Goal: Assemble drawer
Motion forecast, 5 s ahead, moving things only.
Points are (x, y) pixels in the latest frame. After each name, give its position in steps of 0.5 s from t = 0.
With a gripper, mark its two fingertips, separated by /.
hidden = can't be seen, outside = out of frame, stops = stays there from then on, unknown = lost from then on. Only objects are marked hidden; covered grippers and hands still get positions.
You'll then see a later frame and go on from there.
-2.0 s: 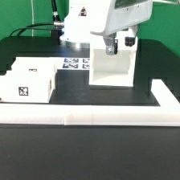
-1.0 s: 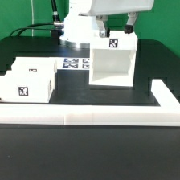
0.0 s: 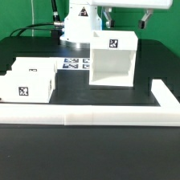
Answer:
white drawer housing: (113, 58) (113, 58) (113, 58) (113, 58) (114, 58) (114, 58) (119, 66) (127, 74) (124, 74) (119, 72) (122, 71)
gripper: (114, 28)/(140, 29) (115, 30)/(141, 30) (121, 38)/(147, 39) (127, 40)/(142, 41) (134, 41)/(135, 41) (134, 41)/(135, 41) (137, 46)/(138, 46) (153, 55)/(155, 55) (154, 53)/(156, 53) (142, 52)/(144, 52) (142, 52)/(144, 51)

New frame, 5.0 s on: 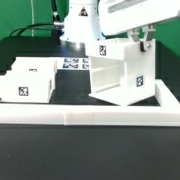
white drawer housing: (122, 71) (125, 72) (125, 72) (127, 71) (130, 72) (133, 74) (136, 76) (136, 76) (137, 77) (143, 78) (142, 78)
gripper: (142, 52)/(144, 51) (142, 55)/(144, 54) (142, 55)/(144, 54) (144, 53)/(146, 53) (147, 54)/(149, 53) (147, 56)/(148, 55) (150, 59)/(151, 58) (150, 59)/(152, 58) (154, 59)/(155, 58) (156, 61)/(158, 61) (155, 62)/(160, 60)

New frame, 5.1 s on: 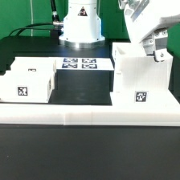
gripper: (154, 63)/(161, 60) (152, 62)/(165, 57) (142, 41)/(167, 33) (131, 39)/(164, 31) (115, 36)/(152, 29) (72, 36)/(106, 32) (50, 41)/(84, 37) (45, 55)/(77, 52) (38, 65)/(68, 63) (35, 69)/(64, 66) (30, 84)/(58, 82)

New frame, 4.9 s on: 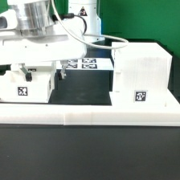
white drawer with knob: (27, 87) (27, 87) (27, 87) (27, 86) (26, 86) (27, 84) (29, 80) (35, 83) (44, 82) (61, 85) (77, 88)
gripper: (29, 81)/(57, 80) (30, 85)/(59, 84) (36, 88)/(64, 87) (39, 88)/(56, 87) (47, 87)/(48, 87) (47, 87)/(48, 87) (49, 78)/(51, 78) (52, 80)/(53, 80) (54, 80)/(55, 80) (61, 83)/(62, 82) (64, 84)/(64, 84)

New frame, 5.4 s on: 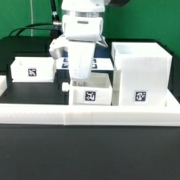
white drawer with knob: (90, 91) (89, 91) (92, 92) (95, 92) (97, 92) (100, 92) (100, 93) (100, 93) (99, 93) (100, 93) (102, 94)
gripper: (78, 86)/(78, 86) (80, 87)/(80, 87) (83, 88)/(83, 87) (86, 88)/(86, 88) (90, 89)/(90, 88) (90, 89)/(90, 88) (89, 88)/(89, 88) (89, 89)/(89, 88) (87, 88)/(87, 88) (89, 89)/(89, 88) (90, 89)/(89, 88)

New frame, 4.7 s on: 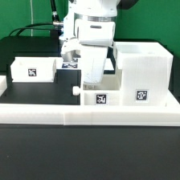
white drawer housing: (142, 76) (143, 77) (144, 77) (146, 78) stops
white drawer with knob: (101, 93) (103, 94) (107, 94) (108, 95) (107, 95) (106, 95) (106, 95) (106, 95) (106, 95) (106, 95) (112, 95)
gripper: (89, 89)/(89, 88) (93, 89)/(93, 88) (95, 90)/(95, 89) (95, 90)/(95, 90) (92, 90)/(92, 87) (98, 81)/(99, 73) (78, 67)/(81, 59) (61, 78)/(62, 67) (69, 95)/(67, 82) (71, 97)/(68, 84) (84, 100)/(83, 85)

